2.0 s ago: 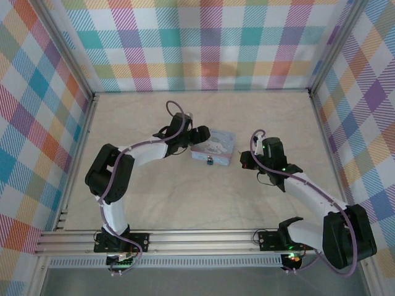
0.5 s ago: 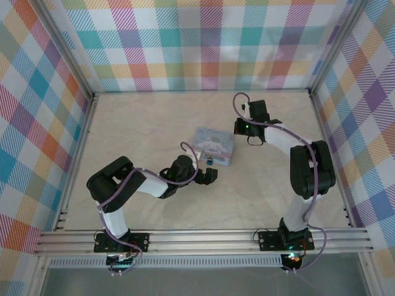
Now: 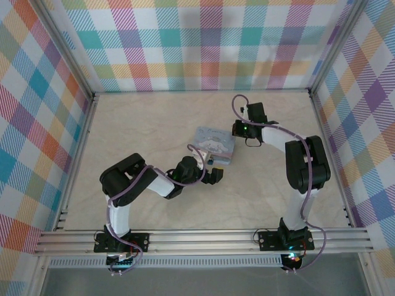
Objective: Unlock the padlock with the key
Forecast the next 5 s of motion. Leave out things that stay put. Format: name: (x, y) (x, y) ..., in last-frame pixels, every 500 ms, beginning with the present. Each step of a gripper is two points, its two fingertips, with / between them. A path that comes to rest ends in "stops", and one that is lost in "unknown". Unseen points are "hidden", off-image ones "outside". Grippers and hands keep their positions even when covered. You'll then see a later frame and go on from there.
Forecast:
robot's left gripper: (206, 161)/(222, 169) (212, 162)/(226, 170) (216, 163)/(227, 170) (215, 160)/(224, 163) (216, 162)/(222, 163) (214, 162)/(220, 163) (214, 162)/(220, 163) (214, 162)/(220, 163) (212, 160)/(218, 161) (210, 159)/(214, 159) (210, 159)/(213, 160)
robot's right gripper: (234, 130)/(234, 130) (232, 128)/(233, 128) (232, 128)/(232, 128) (232, 128)/(232, 128) (231, 128)/(231, 128) (231, 129)/(232, 129) (235, 128)/(236, 128) (242, 135)/(243, 135) (236, 136)/(236, 136) stops

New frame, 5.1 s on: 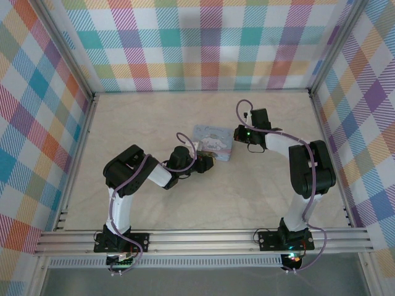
small metal key: hidden hidden hidden hidden hidden (241, 136) (241, 140) (239, 140) (238, 152) (232, 159) (226, 162)
robot's left gripper: (210, 159)/(213, 160) (211, 159)/(214, 159) (212, 159)/(213, 159) (211, 159)/(212, 159) (211, 162)/(212, 162) (212, 159)/(213, 158) (214, 156)/(215, 156) (215, 155)/(216, 155) (215, 154)/(216, 154) stops
robot's right gripper: (235, 134)/(235, 134) (234, 133)/(234, 134) (232, 133)/(232, 133) (228, 129)/(228, 129) (237, 131)/(237, 131) (242, 139)/(242, 139) (242, 142)/(242, 142) (241, 143)/(241, 143) (240, 156)/(240, 156) (233, 162)/(233, 162) (228, 165)/(228, 165)

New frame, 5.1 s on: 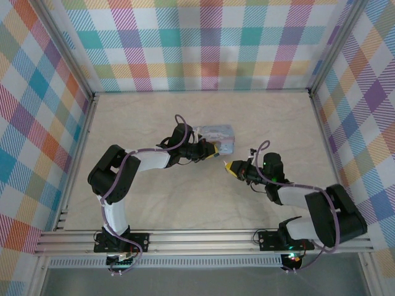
small blue padlock: (216, 154) (216, 153) (217, 153) (217, 152) (216, 151) (216, 150) (216, 149) (216, 148) stops
small metal key: (225, 163) (222, 163) (220, 161) (220, 159) (219, 157) (218, 156) (218, 155) (218, 153) (218, 152) stops
robot's right gripper: (227, 166)/(227, 166) (223, 165)/(223, 165) (222, 163)/(222, 163) (221, 161)/(221, 161) (220, 160)/(220, 160) (220, 158)/(220, 158) (220, 157)/(220, 157) (221, 155)/(221, 155) (220, 153)/(220, 153) (219, 151)/(219, 151) (218, 149)/(218, 149)

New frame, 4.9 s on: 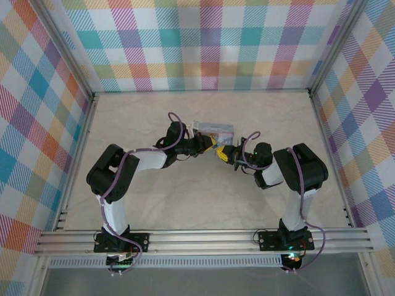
small blue padlock: (215, 146) (214, 144) (214, 144) (214, 149) (215, 154) (216, 155) (216, 154) (216, 154) hidden hidden hidden
small metal key: (217, 149) (216, 148) (216, 148) (217, 153) (217, 159) (217, 160) (218, 159) hidden hidden hidden hidden
robot's left gripper: (215, 144)/(215, 144) (214, 144)/(215, 143) (214, 143)/(215, 143) (214, 143)/(214, 143) (215, 154)/(216, 153) stops
robot's right gripper: (218, 149)/(218, 149) (218, 148)/(218, 148) (218, 147)/(218, 147) (217, 147)/(217, 148) (225, 154)/(226, 157) (228, 158)/(232, 160) (219, 164)/(228, 162) (216, 162)/(225, 158) (215, 162)/(222, 158) (217, 159)/(219, 158) (217, 159)/(218, 159)

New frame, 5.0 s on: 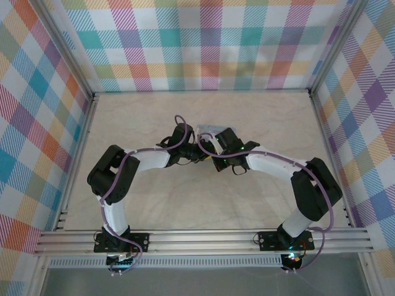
robot's left gripper: (215, 153)/(217, 152) (211, 159)/(215, 156) (200, 153)/(206, 149) (194, 142)/(201, 138) (194, 143)/(201, 139) (193, 144)/(200, 141) (196, 145)/(200, 143) stops
robot's right gripper: (217, 159)/(218, 159) (218, 166)/(218, 166) (218, 168)/(218, 168) (220, 168)/(220, 168) (220, 168)/(221, 168) (221, 169)/(221, 169) (223, 168)/(223, 168) (223, 166)/(223, 166) (224, 166)/(224, 165) (222, 168)/(222, 168) (221, 170)/(221, 170)

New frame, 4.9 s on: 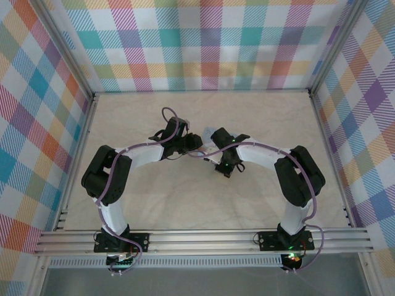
robot's left gripper: (197, 145)/(200, 143) (197, 145)/(200, 143) (192, 146)/(200, 142) (180, 142)/(196, 133) (170, 145)/(188, 138) (166, 154)/(184, 146) (164, 155)/(182, 148) (163, 156)/(181, 148) (146, 146)/(167, 140) (113, 152)/(134, 145) (120, 152)/(141, 147)
robot's right gripper: (222, 170)/(222, 170) (218, 168)/(218, 168) (216, 165)/(216, 165) (221, 164)/(221, 164) (245, 148)/(245, 148) (269, 154)/(269, 154) (270, 154)/(270, 154) (265, 156)/(272, 155) (262, 136)/(285, 137) (271, 146)/(293, 150) (265, 145)/(286, 148)

